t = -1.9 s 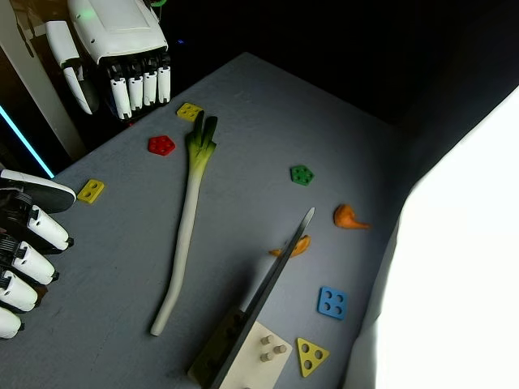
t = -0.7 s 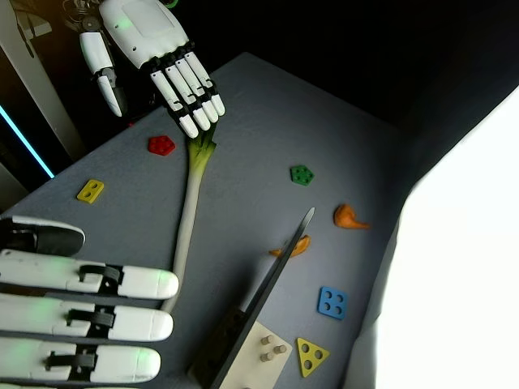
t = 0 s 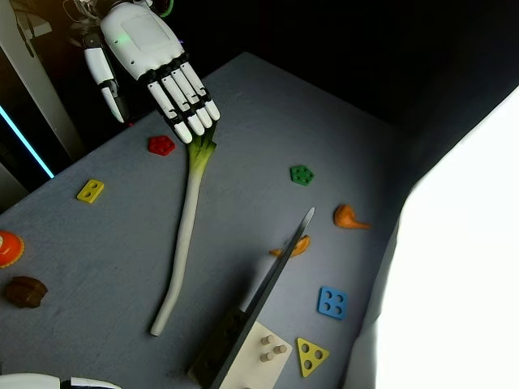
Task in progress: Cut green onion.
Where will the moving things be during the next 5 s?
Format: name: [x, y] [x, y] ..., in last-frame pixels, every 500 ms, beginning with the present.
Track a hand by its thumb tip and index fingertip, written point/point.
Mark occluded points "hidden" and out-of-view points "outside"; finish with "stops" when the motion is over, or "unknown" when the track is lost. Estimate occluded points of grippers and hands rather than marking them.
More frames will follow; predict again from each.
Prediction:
kitchen knife with orange handle: [244, 329] [244, 329] [244, 329] [244, 329] [244, 329] [244, 329] [244, 329] [240, 330] [237, 329] [235, 328] [217, 314]
left robot hand: [121, 387]/[203, 387] outside outside [191, 387]/[182, 387] [193, 387]/[182, 387] [197, 387]/[182, 387] outside outside outside outside outside
right robot hand: [123, 122]/[189, 143] [128, 126]/[186, 148] [126, 130]/[184, 150] [123, 135]/[180, 155] [125, 140]/[177, 161] [131, 143]/[184, 163] [133, 147]/[186, 166] [136, 149]/[188, 167] [138, 149]/[190, 167] [141, 150]/[192, 167] [142, 153]/[194, 168]

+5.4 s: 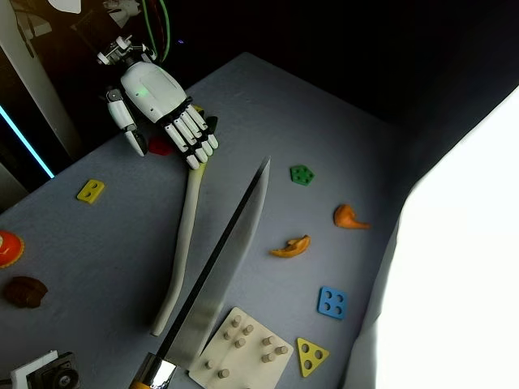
kitchen knife with orange handle: [200, 300] [172, 267] [165, 254] [170, 253] [171, 248] [169, 245] [166, 250] [162, 256] [160, 262] [159, 271] [159, 281]
left robot hand: outside [130, 377]/[147, 355] [133, 367]/[150, 348] [138, 350]/[155, 334] [141, 326]/[158, 314] [141, 304]/[160, 302] [137, 315]/[156, 314] [133, 326]/[152, 327] [128, 339]/[147, 341] [118, 355]/[137, 361] [107, 372]/[126, 381]

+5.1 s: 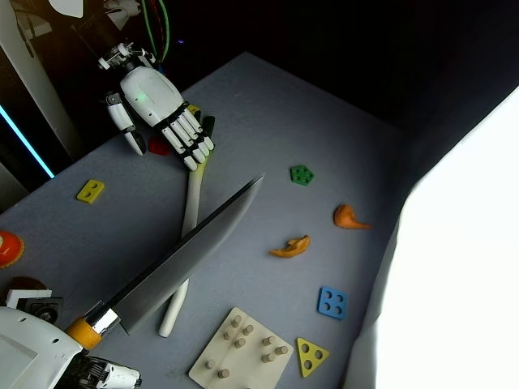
kitchen knife with orange handle: [159, 283] [167, 291] [177, 305] [198, 324] [228, 336] [236, 342] [238, 341] [240, 335] [240, 332] [247, 333] [250, 331]
right robot hand: [142, 154]/[195, 169] [140, 155]/[192, 171] [140, 155]/[191, 171] [142, 155]/[194, 173] [144, 159]/[198, 180] [147, 159]/[203, 184] [142, 160]/[196, 191] [141, 158]/[195, 190] [137, 158]/[191, 191] [135, 159]/[188, 193] [132, 158]/[186, 193]

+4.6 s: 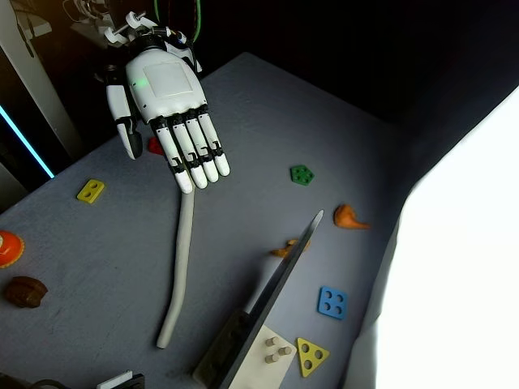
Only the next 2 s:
left robot hand: outside outside outside [159, 340]/[209, 375] [135, 254]/[171, 319]
right robot hand: [135, 159]/[188, 193] [131, 158]/[185, 193] [129, 157]/[181, 193] [120, 156]/[175, 192] [101, 155]/[156, 191]

